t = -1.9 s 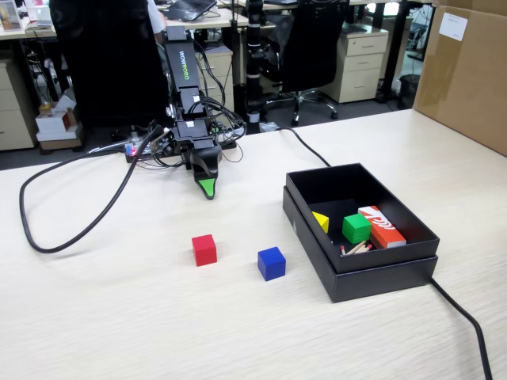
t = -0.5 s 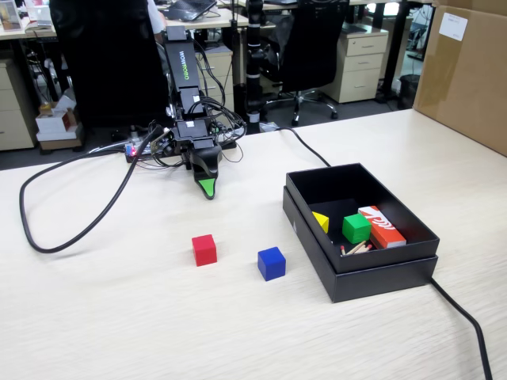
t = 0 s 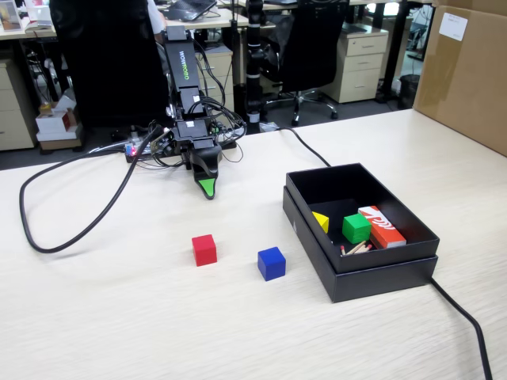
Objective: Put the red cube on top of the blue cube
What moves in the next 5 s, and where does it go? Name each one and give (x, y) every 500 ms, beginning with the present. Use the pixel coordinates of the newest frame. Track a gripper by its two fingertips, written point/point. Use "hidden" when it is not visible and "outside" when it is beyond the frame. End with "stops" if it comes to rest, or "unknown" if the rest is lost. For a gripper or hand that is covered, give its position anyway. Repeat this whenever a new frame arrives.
red cube: (204, 250) (204, 250) (204, 250) (204, 250) (204, 250) (204, 250) (204, 250) (204, 250) (208, 244) (218, 229) (228, 215)
black robot gripper: (211, 198)/(210, 196) (211, 198)/(210, 196) (211, 193)/(209, 193) (211, 188)/(207, 191) (212, 183)/(206, 188) (203, 217)/(198, 213) (200, 242)/(194, 232) (201, 253)/(196, 240) (206, 254)/(201, 241) (215, 241)/(210, 230) (224, 228)/(219, 220)

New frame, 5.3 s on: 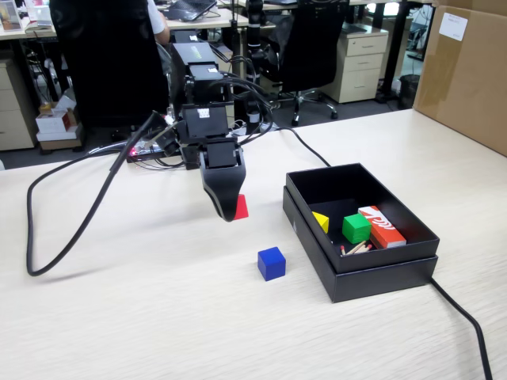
red cube: (234, 206) (261, 225) (267, 236) (271, 241) (274, 244) (277, 248) (280, 251) stops
black robot gripper: (229, 220)/(225, 214) (256, 241)/(250, 233) (263, 251)/(257, 242) (267, 256)/(260, 247) (269, 251)/(260, 244) (271, 243)/(258, 238) (273, 234)/(257, 233) (231, 185)/(223, 188) (207, 184)/(205, 191) (206, 192)/(205, 196) (206, 197)/(205, 196)

